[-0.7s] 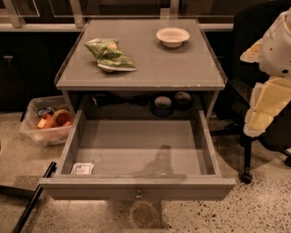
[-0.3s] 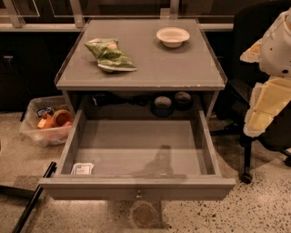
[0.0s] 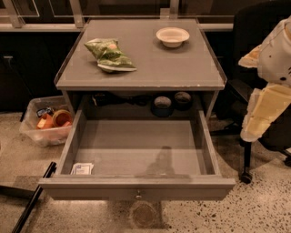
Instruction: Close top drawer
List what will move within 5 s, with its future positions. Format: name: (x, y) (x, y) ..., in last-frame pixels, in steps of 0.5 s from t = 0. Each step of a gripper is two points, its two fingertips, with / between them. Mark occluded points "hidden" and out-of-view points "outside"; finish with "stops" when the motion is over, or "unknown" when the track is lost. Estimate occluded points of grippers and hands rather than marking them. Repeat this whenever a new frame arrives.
gray drawer with metal knob: (139, 143) (139, 143) (139, 143) (139, 143) (139, 143) (139, 143) (139, 143) (139, 140) (139, 131) (140, 118) (140, 109)
robot gripper with yellow fingers: (239, 63)/(246, 139) (231, 89)/(234, 162) (216, 127)/(218, 178) (200, 164)/(201, 188) (187, 188)/(188, 193) (180, 195)/(182, 200) (176, 194)/(177, 199) (174, 188)/(176, 201) (174, 171)/(178, 204) (173, 151)/(176, 197) (168, 137)/(170, 179)

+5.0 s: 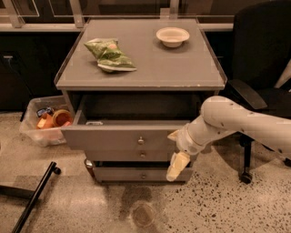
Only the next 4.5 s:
gray drawer with metal knob: (140, 109) (141, 103) (141, 100) stops
robot gripper with yellow fingers: (168, 137)/(170, 179) (167, 130)/(167, 169) (169, 128)/(167, 155) (173, 128)/(169, 143) (175, 128)/(173, 134) (175, 127)/(172, 132) (175, 125)/(171, 135) (175, 122)/(168, 141) (174, 120)/(163, 151) (175, 120)/(164, 151)

